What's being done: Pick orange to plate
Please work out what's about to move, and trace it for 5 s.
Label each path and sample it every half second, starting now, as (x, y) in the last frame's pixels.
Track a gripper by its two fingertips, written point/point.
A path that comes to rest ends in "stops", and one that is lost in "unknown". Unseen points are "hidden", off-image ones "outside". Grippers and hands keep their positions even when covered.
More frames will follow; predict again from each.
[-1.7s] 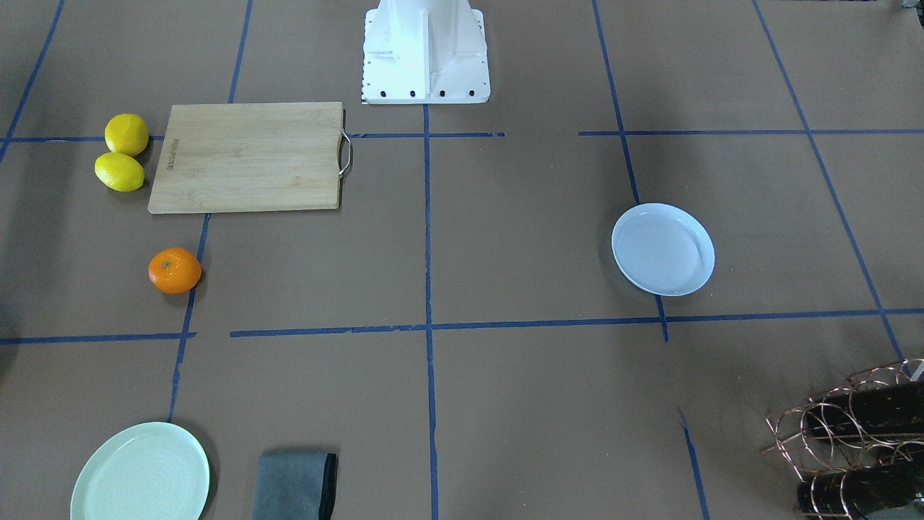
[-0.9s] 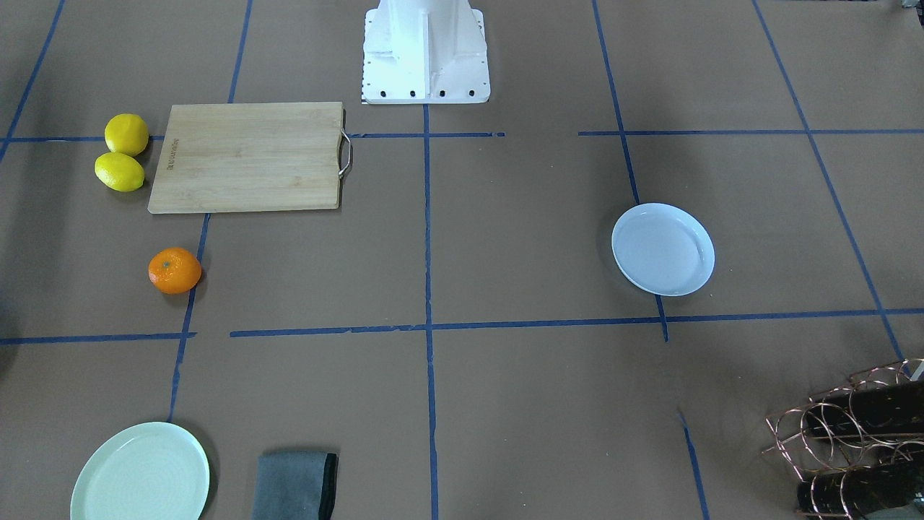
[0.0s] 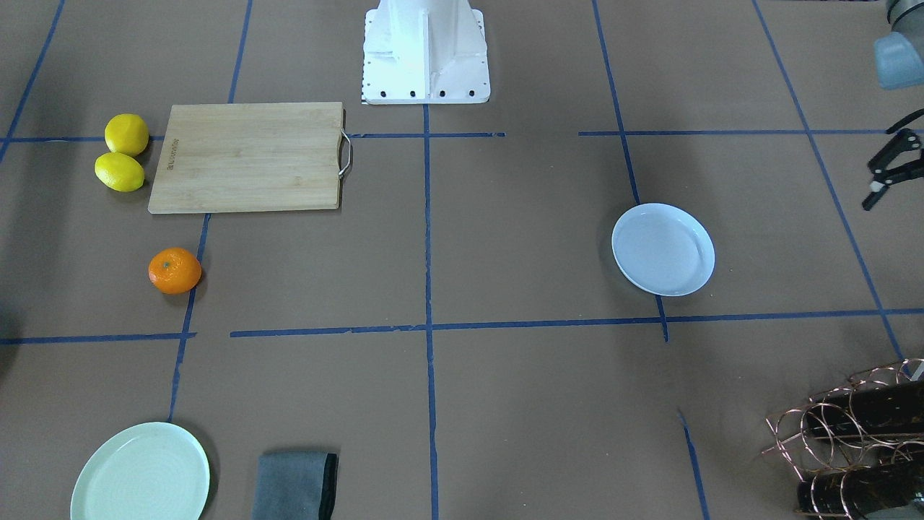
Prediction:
pale blue plate: (663, 250) (663, 250) (663, 250) (663, 250) (646, 251) (586, 253) (525, 256) (485, 257) (445, 259) (422, 260) (422, 260)
robot's left gripper: outside/(867, 211) (791, 248)/(743, 234) (727, 248)/(704, 247) (723, 252)/(702, 251) (707, 251)/(702, 251) (675, 239)/(674, 239) (584, 259)/(583, 259) (490, 265)/(489, 265) (473, 263)/(472, 262) (500, 261)/(463, 250) (642, 258)/(585, 236)

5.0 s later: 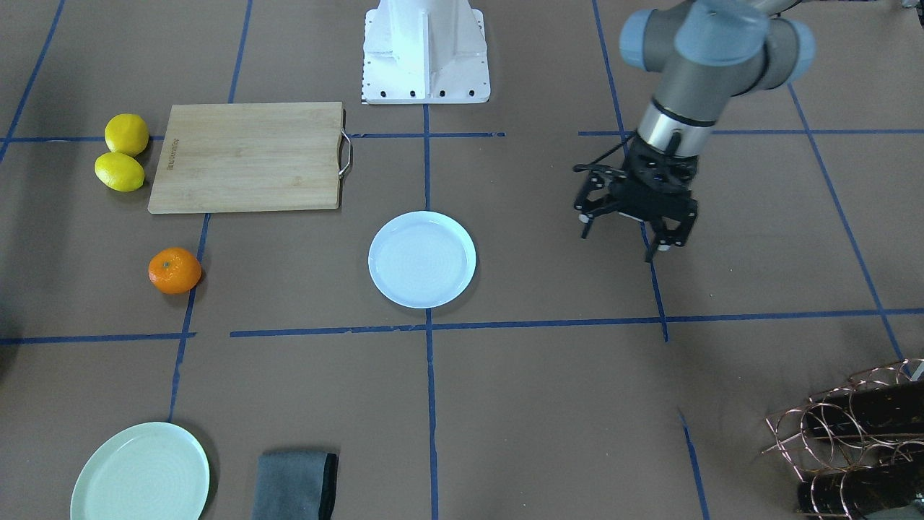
orange: (175, 270) (175, 270) (175, 270) (175, 270) (175, 270) (176, 270) (177, 270) (188, 267) (259, 248) (322, 239) (373, 243)
robot's left gripper: (642, 258)/(585, 236) (871, 241)/(806, 218) outside outside stops
robot's right gripper: outside outside outside (95, 231)/(29, 246) (184, 255)/(124, 265) (199, 265)/(141, 274) (201, 273)/(145, 280) (209, 276)/(160, 283) (276, 256)/(229, 262) (384, 233)/(338, 232) (438, 251)/(396, 245)

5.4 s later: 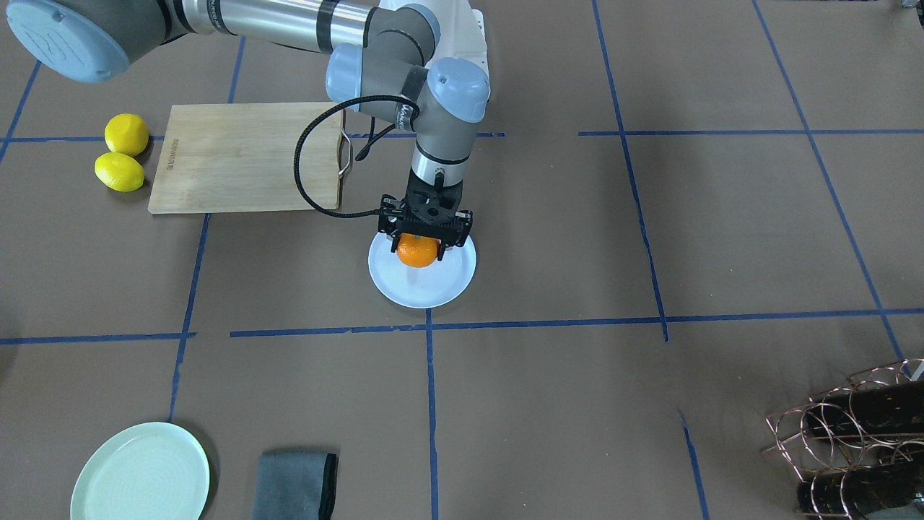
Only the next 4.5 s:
robot's right gripper: (439, 258)/(398, 251) (442, 268)/(401, 262) (457, 267)/(406, 260) (388, 244)/(328, 245) (176, 213)/(100, 231) outside outside outside stops

